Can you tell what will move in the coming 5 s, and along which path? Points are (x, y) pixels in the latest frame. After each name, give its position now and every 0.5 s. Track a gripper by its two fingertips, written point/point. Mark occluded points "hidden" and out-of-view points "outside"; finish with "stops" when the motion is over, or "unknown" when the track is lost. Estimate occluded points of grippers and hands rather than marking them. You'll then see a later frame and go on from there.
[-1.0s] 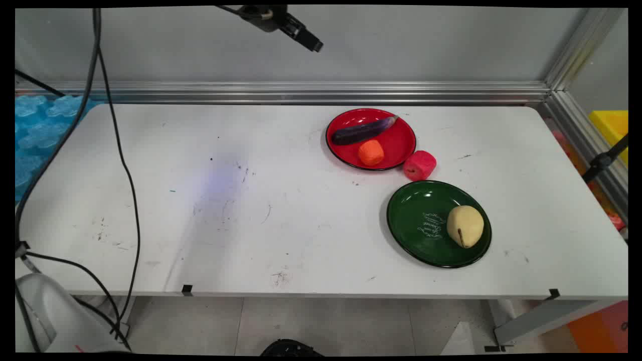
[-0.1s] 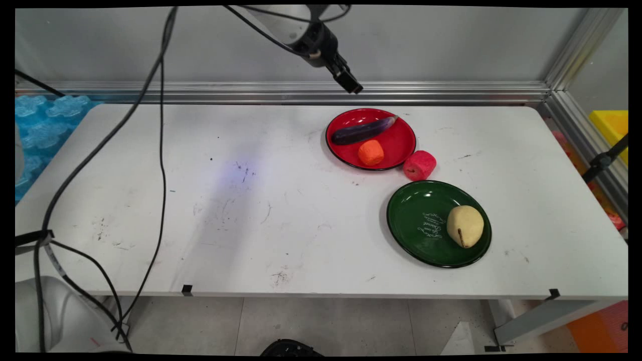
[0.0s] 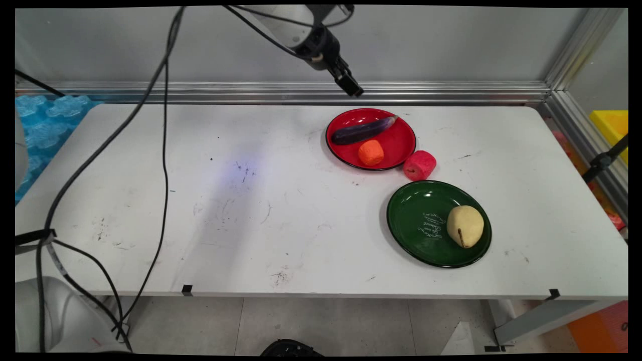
purple eggplant: (362, 131) (362, 131) (362, 131) (364, 131) (366, 131) (364, 120) (361, 107) (347, 130) (334, 164) (324, 195) (325, 226)
robot gripper: (353, 95)/(362, 92) (357, 119)/(363, 114) (358, 134)/(359, 124) (357, 135)/(358, 126) (356, 136)/(356, 127) (354, 125)/(355, 117) (351, 112)/(354, 104) (332, 134)/(337, 126) (315, 167)/(322, 159) (304, 199)/(313, 190) (308, 230)/(316, 221)

